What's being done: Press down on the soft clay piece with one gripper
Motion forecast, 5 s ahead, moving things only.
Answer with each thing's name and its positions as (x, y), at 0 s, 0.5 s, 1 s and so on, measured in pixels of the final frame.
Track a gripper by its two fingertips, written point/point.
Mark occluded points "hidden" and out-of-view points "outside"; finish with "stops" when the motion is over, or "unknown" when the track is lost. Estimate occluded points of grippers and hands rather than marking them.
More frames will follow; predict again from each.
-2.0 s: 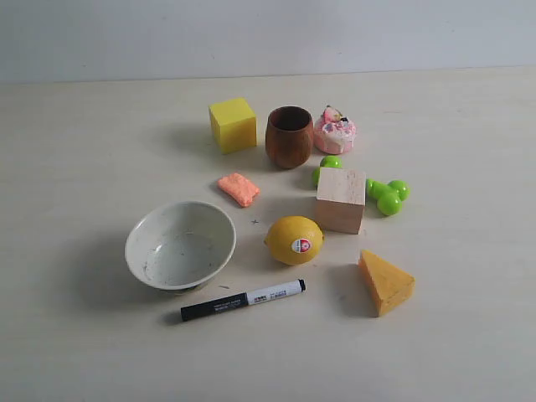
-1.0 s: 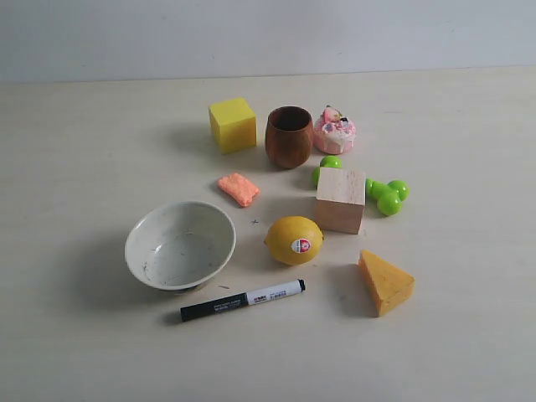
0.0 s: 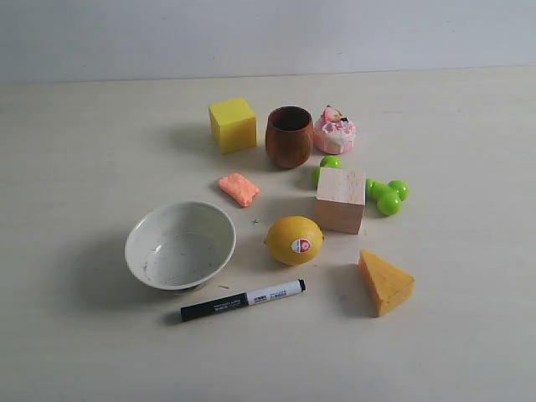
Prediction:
robot's left gripper: outside outside outside (238, 98)/(239, 98) (226, 154)/(226, 154) (231, 168)/(231, 169) (238, 170)/(238, 171) (243, 176)/(243, 176) (243, 182)/(244, 183) (245, 183)/(245, 184) (242, 197)/(242, 197)

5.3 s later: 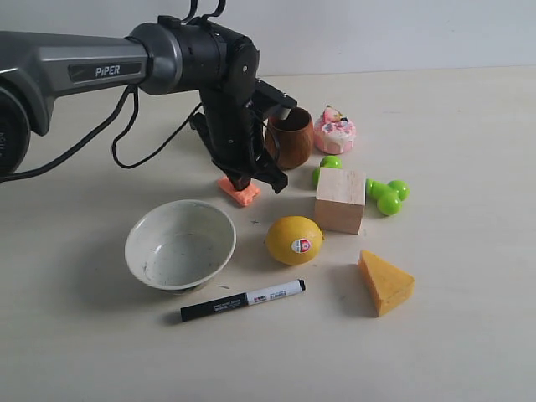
robot's left gripper: (240, 202)/(241, 202) (238, 207)/(239, 208) (238, 209)/(239, 209) (239, 205)/(239, 206) (241, 194)/(242, 194) (238, 193)/(238, 193) (237, 190)/(237, 190) (239, 182)/(239, 182) (238, 168)/(242, 171) (226, 87)/(227, 87) (124, 81)/(125, 81)

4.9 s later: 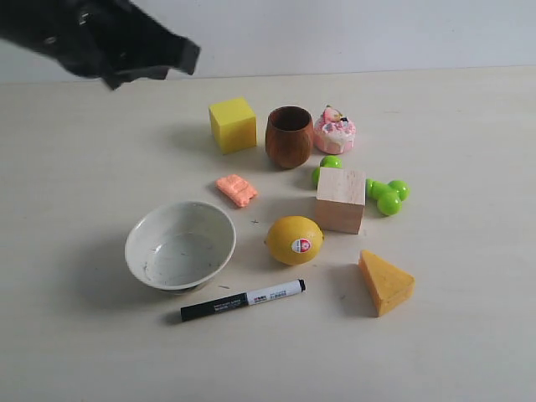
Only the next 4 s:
robot's left gripper: (155, 75)/(156, 76) outside outside outside outside outside stops

